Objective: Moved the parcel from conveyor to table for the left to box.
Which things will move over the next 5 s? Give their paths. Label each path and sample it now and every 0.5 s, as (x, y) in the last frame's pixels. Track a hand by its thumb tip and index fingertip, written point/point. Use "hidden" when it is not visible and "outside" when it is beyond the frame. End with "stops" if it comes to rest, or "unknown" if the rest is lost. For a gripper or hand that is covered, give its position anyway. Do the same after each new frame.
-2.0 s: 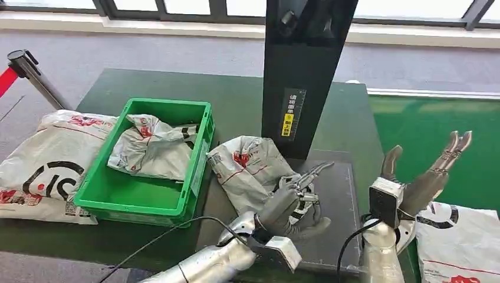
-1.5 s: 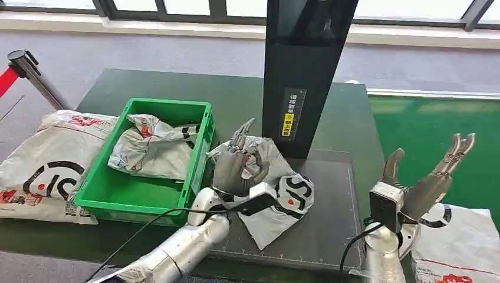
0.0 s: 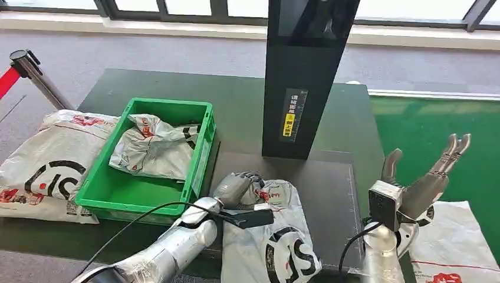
white plastic parcel with black and red print: (267, 233) (277, 219) (219, 142) (169, 138) (148, 138) (141, 151) (139, 152) stops
left robot hand: (264, 195)/(261, 182) (250, 192)/(245, 175) (180, 142)/(170, 127) (130, 142)/(117, 132) (109, 144)/(94, 136) (106, 150)/(89, 148) (99, 144)/(63, 130) (49, 151)/(12, 153) (88, 144)/(52, 123) (115, 146)/(70, 121) (120, 146)/(75, 122)
right robot hand: (398, 150)/(454, 134) (399, 152)/(455, 138) (403, 158)/(459, 144) (406, 161)/(464, 147) (409, 162)/(466, 149) (409, 162)/(466, 149) (405, 159)/(460, 144) (398, 154)/(441, 132) (440, 175)/(477, 149) (448, 193)/(487, 172) (441, 240)/(474, 227)

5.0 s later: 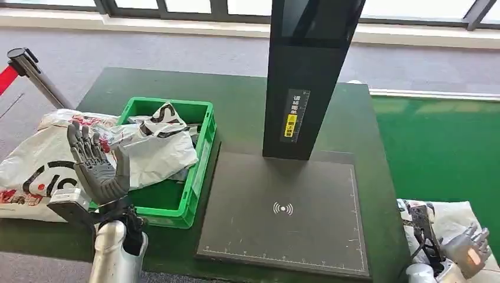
white plastic parcel with black and red print: (450, 247) (446, 246) (442, 242) (452, 215) (453, 173) (398, 170) (346, 188) (331, 198) (333, 198) (336, 199) (338, 199)
left robot hand: (120, 146)/(75, 122) (127, 145)/(84, 116) (128, 143)/(86, 117) (128, 145)/(85, 120) (127, 147)/(84, 122) (127, 148)/(85, 123) (130, 149)/(89, 124) (133, 149)/(93, 124) (133, 149)/(94, 124) (138, 149)/(99, 123) (145, 147)/(107, 120)
right robot hand: (441, 240)/(474, 227) (434, 241)/(453, 230) (438, 237)/(452, 227) (451, 213)/(467, 203) (452, 182)/(481, 175) (404, 176)/(435, 167) (357, 185)/(379, 167) (339, 183)/(358, 165) (340, 182)/(356, 163) (347, 182)/(356, 165) (350, 186)/(361, 168)

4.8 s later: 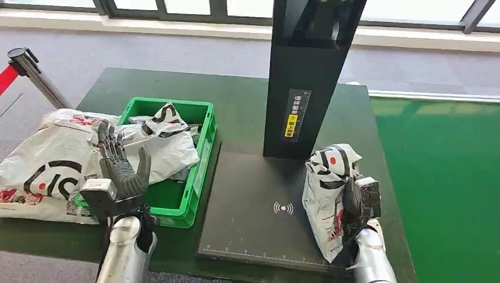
white plastic parcel with black and red print: (336, 199) (342, 198) (343, 176) (337, 187) (332, 198) (328, 204) (328, 204) (328, 204) (331, 211) (333, 218) (324, 210)
left robot hand: (143, 148)/(105, 121) (148, 146)/(110, 119) (149, 146)/(112, 118) (151, 146)/(114, 119) (153, 146)/(116, 119) (155, 145)/(118, 120) (229, 152)/(205, 108) (294, 180)/(284, 131) (298, 198)/(291, 162) (302, 216)/(297, 193) (298, 219)/(293, 202)
right robot hand: (348, 180)/(357, 165) (353, 196)/(366, 173) (359, 187)/(365, 150) (361, 183)/(363, 145) (362, 179)/(362, 140) (367, 177)/(365, 135) (448, 174)/(495, 155) (444, 152)/(499, 164) (445, 150)/(499, 163) stops

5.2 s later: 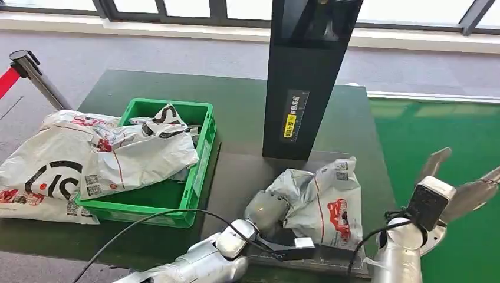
white plastic parcel with black and red print: (317, 203) (269, 162) (220, 121) (200, 105) (198, 105) (192, 107) (165, 115) (142, 123) (141, 121) (134, 122) (116, 129)
left robot hand: (294, 217)/(288, 200) (245, 186)/(236, 170) (196, 155)/(184, 140) (176, 143)/(162, 128) (175, 144)/(161, 128) (170, 145)/(155, 130) (150, 155)/(134, 141) (133, 164)/(116, 151) (131, 164)/(112, 151) (125, 163)/(97, 150) (115, 161)/(79, 146)
right robot hand: (449, 149)/(499, 163) (455, 156)/(499, 174) (462, 162)/(499, 185) (464, 164)/(499, 189) (464, 164)/(499, 189) (463, 164)/(499, 188) (461, 166)/(499, 188) (458, 168)/(499, 189) (458, 169)/(499, 191) (458, 172)/(499, 193) (455, 172)/(499, 193)

